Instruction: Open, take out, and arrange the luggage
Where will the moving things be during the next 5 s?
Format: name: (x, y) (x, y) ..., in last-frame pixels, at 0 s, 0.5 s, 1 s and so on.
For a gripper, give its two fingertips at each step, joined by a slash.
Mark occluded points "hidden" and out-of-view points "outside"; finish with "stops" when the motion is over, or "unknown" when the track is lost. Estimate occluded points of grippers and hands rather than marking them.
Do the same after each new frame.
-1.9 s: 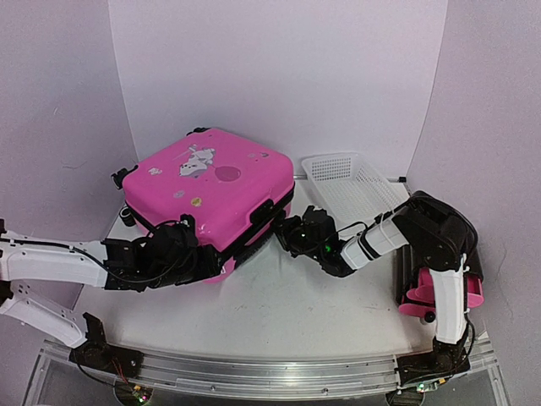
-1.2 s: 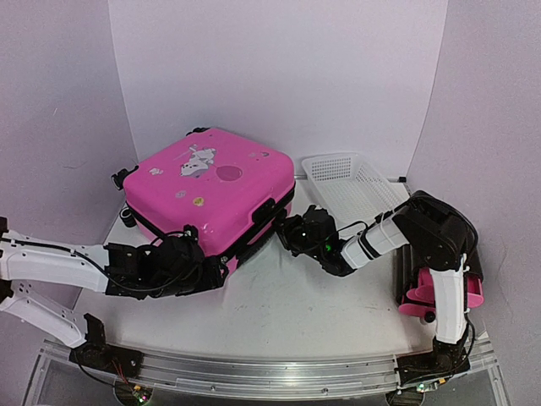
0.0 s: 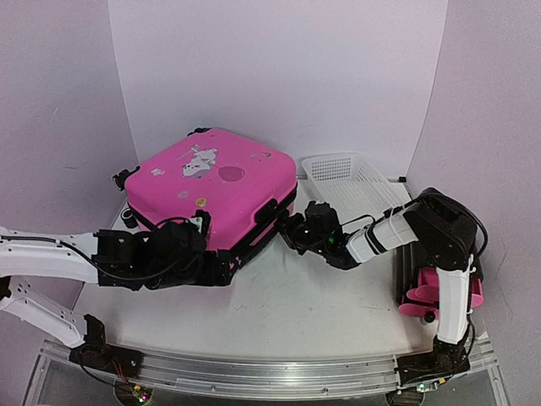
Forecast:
pink hard-shell suitcase: (211, 200) (212, 200) (213, 200) (213, 200) (213, 200) (211, 199) (204, 194) (197, 191) stops
robot's left gripper: (207, 265)/(237, 265) (152, 177)/(179, 173) (139, 169)/(162, 162) (133, 158)/(156, 151) (131, 160)/(154, 154) (130, 168)/(153, 162) (131, 177)/(152, 170) (133, 181)/(149, 166) (139, 194)/(161, 182) (119, 173)/(144, 164) (117, 180)/(136, 169)
robot's right gripper: (277, 224)/(280, 228) (280, 220)/(284, 222) (287, 221)/(310, 219) (244, 266)/(268, 248) (235, 270)/(250, 256) (239, 260)/(240, 259) (253, 246)/(253, 246) (257, 236)/(257, 236) (254, 258)/(268, 259) (254, 244)/(277, 232) (246, 249)/(259, 229)

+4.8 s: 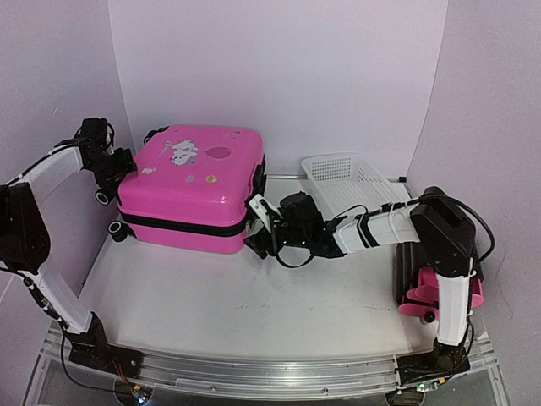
robot's left gripper: (117, 179)/(137, 168) (124, 183)/(144, 172) (128, 184)/(148, 173) stops
robot's right gripper: (246, 241)/(263, 222) (250, 246)/(261, 225) (252, 244)/(261, 228) (254, 236)/(260, 228) (256, 231)/(260, 229) (260, 227)/(260, 227) (267, 223)/(271, 224) (276, 223)/(290, 219) (265, 225)/(277, 219) (268, 217)/(278, 212) (266, 216)/(275, 209)

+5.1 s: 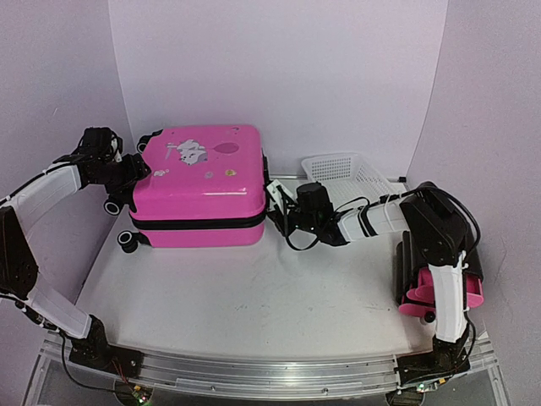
robot's right gripper: (266, 215)/(272, 209) (265, 215)/(268, 212) (261, 227)/(261, 227) (262, 227)/(269, 221) (268, 221)/(279, 212) (266, 212)/(272, 207) (269, 206)/(275, 203) (267, 214)/(273, 210) (267, 210)/(273, 206) (268, 208)/(271, 205) (268, 207)/(268, 207)

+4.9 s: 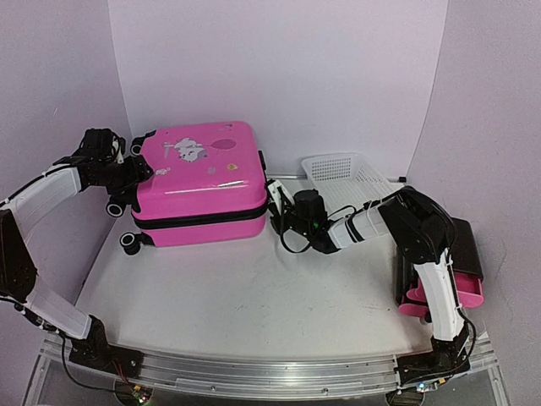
pink hard-shell suitcase: (198, 184) (198, 188) (199, 194) (198, 199) (204, 209) (204, 209) (203, 209) (202, 207) (200, 205) (204, 204) (211, 200)
robot's left gripper: (132, 185)/(154, 174) (117, 189)/(140, 180) (126, 188)/(145, 180) (118, 199)/(141, 195) (130, 217)/(154, 223) (219, 209)/(227, 218) (264, 233)/(266, 234) (273, 236)/(275, 237) (259, 235)/(272, 242) (142, 206)/(171, 211) (141, 227)/(165, 230)
robot's right gripper: (268, 207)/(268, 207) (267, 220)/(267, 220) (262, 238)/(262, 238) (268, 239)/(268, 239) (288, 230)/(288, 230) (288, 232)/(288, 232) (288, 232)/(288, 232) (285, 236)/(285, 236) (277, 239)/(277, 239) (284, 235)/(284, 235) (291, 221)/(291, 221)

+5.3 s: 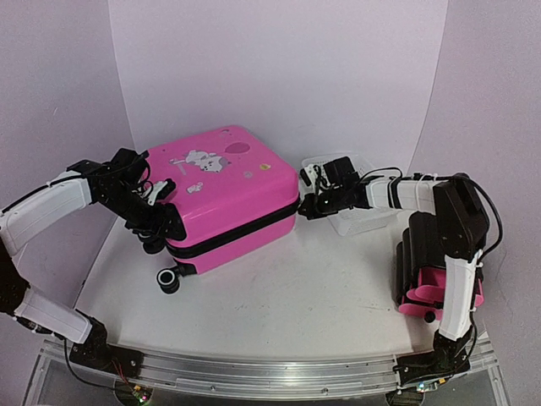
robot's left gripper: (164, 234)/(181, 236) (182, 231)/(197, 231) (197, 231)/(213, 228) (164, 182)/(193, 180) (126, 166)/(152, 161) (135, 165)/(158, 161) (129, 183)/(150, 177) (160, 224)/(180, 226) (222, 243)/(241, 249) (230, 240)/(243, 242) (234, 238)/(247, 238)
robot's right gripper: (298, 212)/(298, 212) (286, 223)/(286, 223) (253, 233)/(253, 233) (271, 225)/(271, 225) (274, 222)/(274, 222) (272, 220)/(272, 220) (272, 207)/(272, 207) (273, 203)/(273, 203) (274, 203)/(274, 203) (274, 219)/(274, 219) (259, 239)/(259, 239)

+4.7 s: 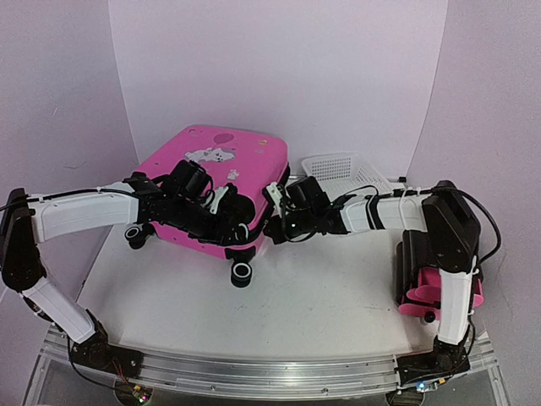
pink hard-shell suitcase: (214, 192) (214, 192) (212, 190) (207, 187) (202, 188) (199, 192) (199, 192) (200, 192) stops
robot's left gripper: (232, 239)/(245, 240) (231, 232)/(251, 234) (112, 182)/(140, 172) (125, 198)/(143, 191) (142, 232)/(155, 225) (145, 195)/(165, 193) (262, 224)/(271, 229) (273, 215)/(278, 217) (280, 216)/(283, 217) (278, 215)/(280, 216) (261, 207)/(278, 213)
robot's right gripper: (263, 233)/(263, 233) (259, 240)/(259, 240) (263, 229)/(263, 229) (262, 221)/(262, 221) (267, 206)/(267, 206) (268, 207)/(268, 207) (270, 209)/(270, 209) (271, 214)/(271, 214) (276, 223)/(276, 223) (267, 231)/(267, 231) (266, 232)/(266, 232)

